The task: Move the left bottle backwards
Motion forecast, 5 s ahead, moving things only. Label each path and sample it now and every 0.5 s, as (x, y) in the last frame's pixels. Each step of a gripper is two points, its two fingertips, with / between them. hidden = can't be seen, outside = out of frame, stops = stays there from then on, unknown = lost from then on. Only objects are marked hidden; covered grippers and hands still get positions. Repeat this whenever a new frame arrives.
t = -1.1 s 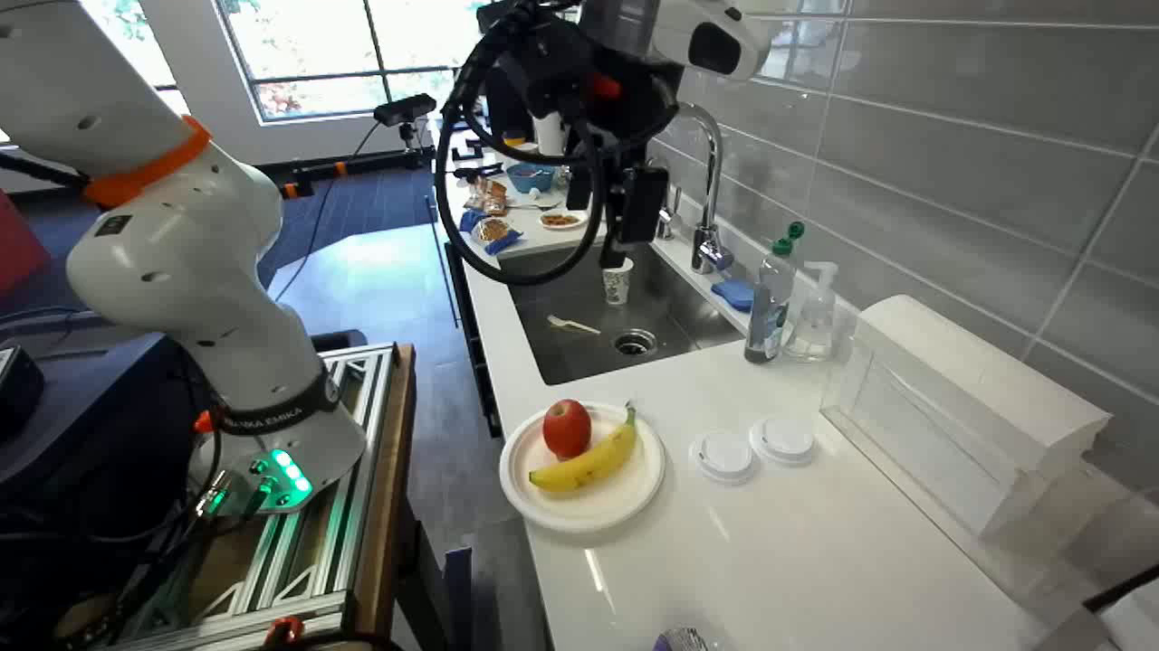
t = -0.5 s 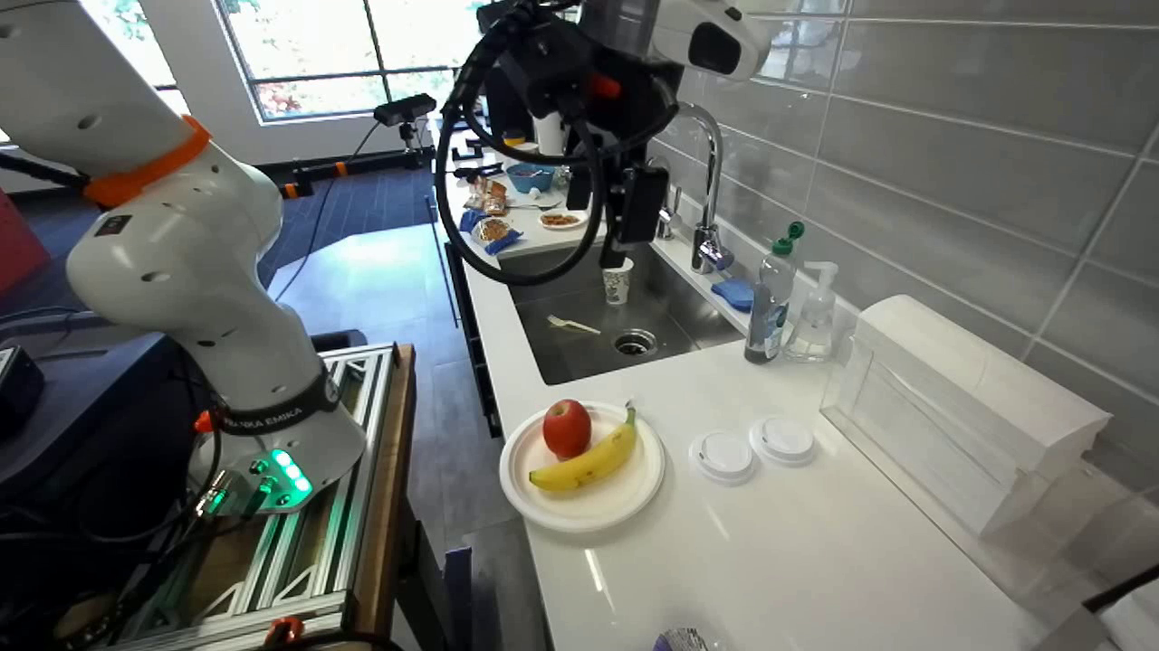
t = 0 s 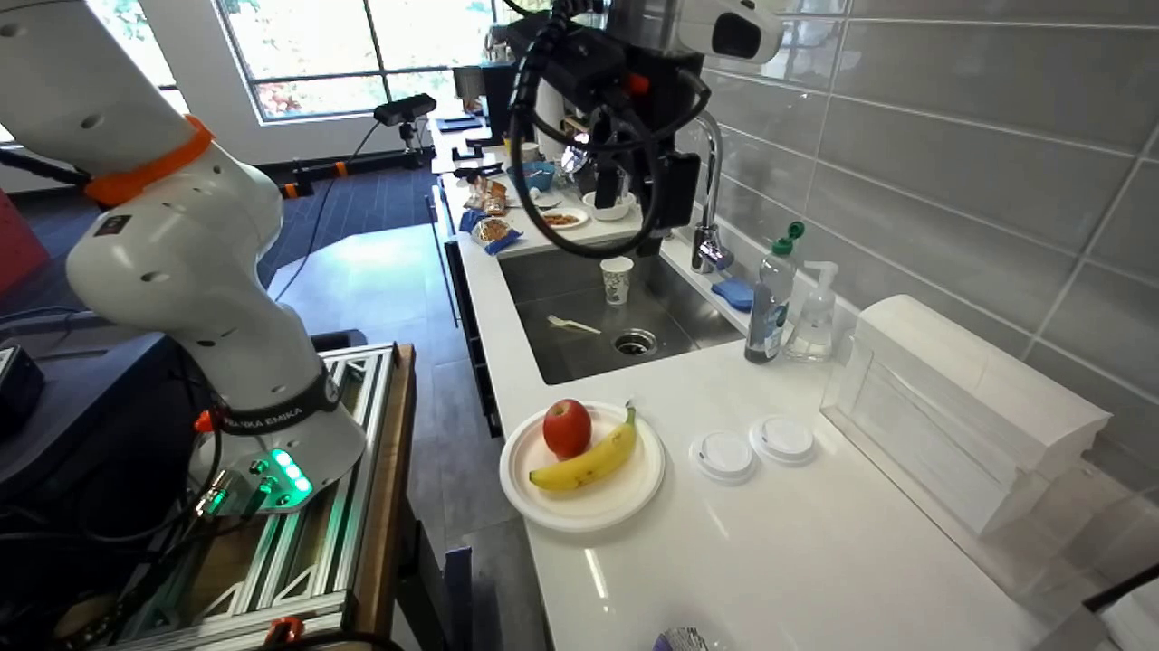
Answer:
gripper: (646, 257)/(605, 212) (711, 247)/(660, 220) (748, 240)/(694, 222) (776, 240)/(724, 222) (765, 245)/(718, 224) (767, 247)/(720, 226) (781, 256)/(734, 240) (792, 257)/(743, 244) (787, 261)/(751, 251) (803, 259)/(761, 249) (797, 262)/(767, 253)

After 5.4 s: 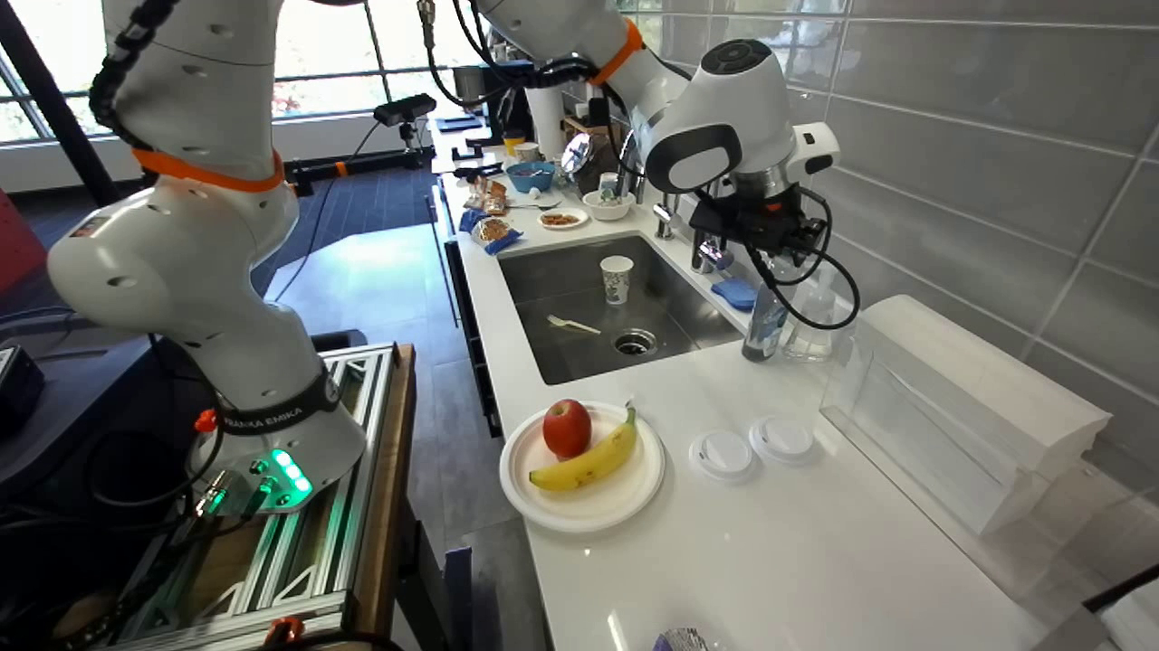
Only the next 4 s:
gripper: (798, 262)/(775, 255) (792, 257)/(770, 249) (801, 254)/(779, 247) (804, 242)/(784, 236) (806, 247)/(786, 241) (806, 248)/(787, 243) (816, 233)/(779, 223) (811, 236)/(772, 225) (721, 216)/(691, 197)

